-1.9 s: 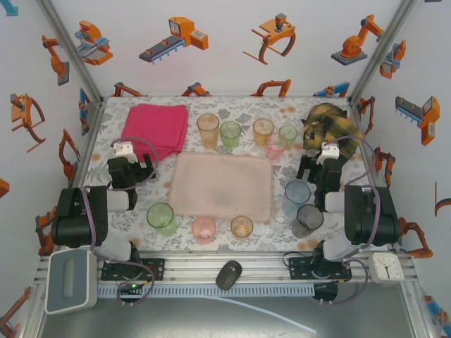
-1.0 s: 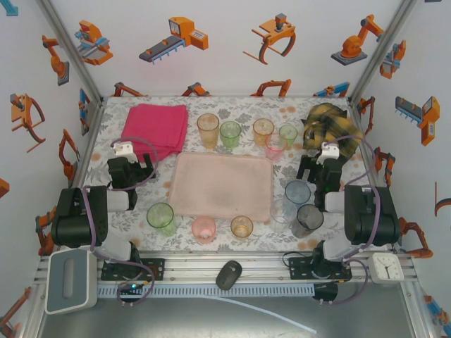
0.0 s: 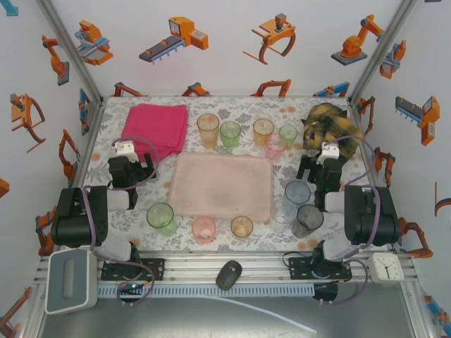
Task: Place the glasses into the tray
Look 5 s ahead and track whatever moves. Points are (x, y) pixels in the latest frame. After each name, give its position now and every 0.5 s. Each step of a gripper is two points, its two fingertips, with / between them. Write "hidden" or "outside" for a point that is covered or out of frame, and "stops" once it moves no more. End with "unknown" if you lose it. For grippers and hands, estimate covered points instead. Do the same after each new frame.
robot's left gripper: (127, 157)/(150, 155) (126, 155)/(150, 153) (121, 148)/(146, 146) (114, 139)/(141, 137) (119, 136)/(146, 139) (121, 139)/(148, 144) (126, 152)/(151, 159) (131, 168)/(154, 176) (140, 176)/(160, 187) (143, 186)/(159, 199) (148, 190)/(161, 203)
robot's right gripper: (306, 159)/(329, 162) (307, 157)/(331, 160) (315, 149)/(340, 154) (324, 134)/(351, 143) (311, 123)/(338, 132) (294, 131)/(316, 138) (280, 161)/(297, 164) (274, 166)/(292, 168) (277, 169)/(294, 170) (267, 172)/(284, 172) (262, 173)/(279, 173)

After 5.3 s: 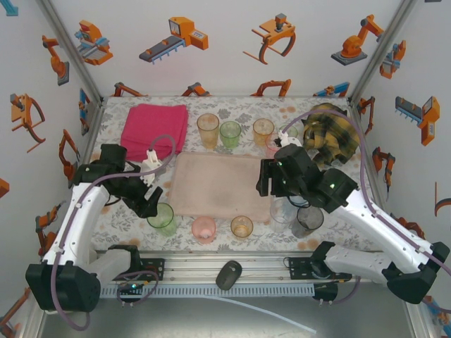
tall green glass: (162, 219) (162, 219) (162, 219) (162, 219) (161, 220) (159, 218) (158, 215) (159, 207) (165, 195) (171, 188) (173, 191)
robot's left gripper: (151, 191)/(162, 203) (155, 194)/(165, 207) (156, 193)/(165, 206) (157, 194)/(166, 206) (159, 197)/(165, 205) (160, 198)/(162, 201) (160, 196)/(161, 198) (160, 189)/(161, 191) (166, 169)/(168, 171) (172, 167)/(174, 169) (175, 171)/(177, 172)

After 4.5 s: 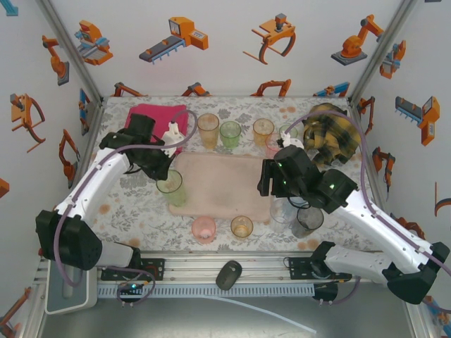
robot's left gripper: (173, 167)/(174, 169) (175, 171)/(177, 172) (176, 171)/(178, 174) (175, 171)/(179, 176) (169, 159)/(178, 169) (157, 150)/(171, 165) (154, 154)/(170, 169) (159, 157)/(175, 172) (163, 163)/(178, 178) (163, 160)/(178, 175) (162, 156)/(177, 172)
robot's right gripper: (264, 173)/(281, 174) (264, 173)/(281, 174) (264, 174)/(281, 174) (264, 175)/(281, 175) (264, 175)/(281, 175) (274, 170)/(293, 170) (303, 180)/(322, 181) (322, 202)/(340, 205) (325, 210)/(341, 215) (325, 210)/(338, 216) (325, 212)/(334, 216)

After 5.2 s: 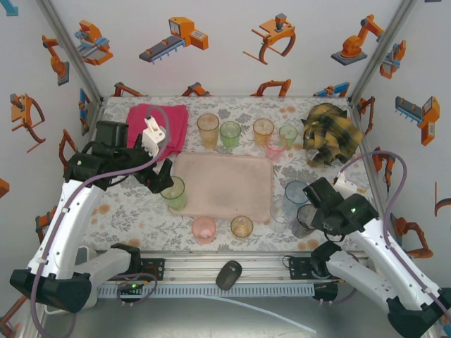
tall smoky gray glass: (307, 220) (307, 222) (311, 225) (316, 224) (325, 211) (332, 191) (315, 163) (271, 149) (237, 155) (203, 160) (183, 166)
robot's left gripper: (162, 156)/(177, 172) (162, 156)/(177, 172) (162, 156)/(177, 172) (163, 155)/(178, 172) (162, 149)/(178, 166) (161, 141)/(177, 159) (155, 137)/(174, 154) (146, 149)/(166, 165) (141, 153)/(162, 168) stops
robot's right gripper: (325, 212)/(333, 216) (328, 213)/(332, 215) (332, 215)/(332, 215) (338, 214)/(338, 214) (352, 203)/(352, 203) (359, 181)/(359, 181) (336, 144)/(336, 144) (286, 127)/(286, 127) (229, 131)/(229, 131) (196, 141)/(196, 141) (189, 147)/(189, 147)

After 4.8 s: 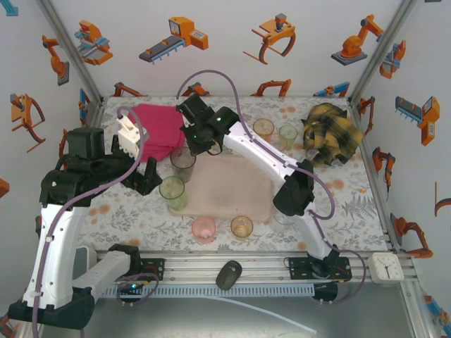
tall smoky gray glass: (183, 164) (182, 169) (181, 174) stops
robot's right gripper: (191, 142)/(191, 142) (188, 151)/(188, 151) (187, 153)/(189, 152) (185, 152)/(189, 150) (187, 150)/(189, 149) (185, 150)/(192, 147) (182, 147)/(191, 143) (198, 130)/(208, 126) (268, 158)/(280, 156) (305, 181)/(319, 182) (322, 190)/(341, 193)

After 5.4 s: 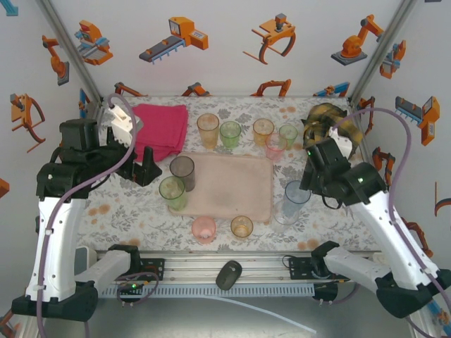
tall blue glass: (296, 199) (296, 199) (296, 199) (296, 198) (298, 197) (299, 188) (300, 169) (276, 143) (225, 135) (201, 144) (197, 148)
robot's left gripper: (139, 144)/(163, 159) (144, 148)/(166, 163) (147, 150)/(169, 165) (147, 150)/(169, 165) (148, 148)/(170, 163) (147, 147)/(169, 161) (136, 142)/(161, 154) stops
robot's right gripper: (314, 171)/(332, 176) (307, 178)/(322, 183) (310, 183)/(320, 186) (313, 184)/(320, 186) (317, 183)/(317, 183) (322, 177)/(322, 177) (320, 155)/(320, 155) (294, 126)/(294, 126) (239, 115)/(239, 115) (209, 126)/(209, 126) (205, 131)/(205, 131)

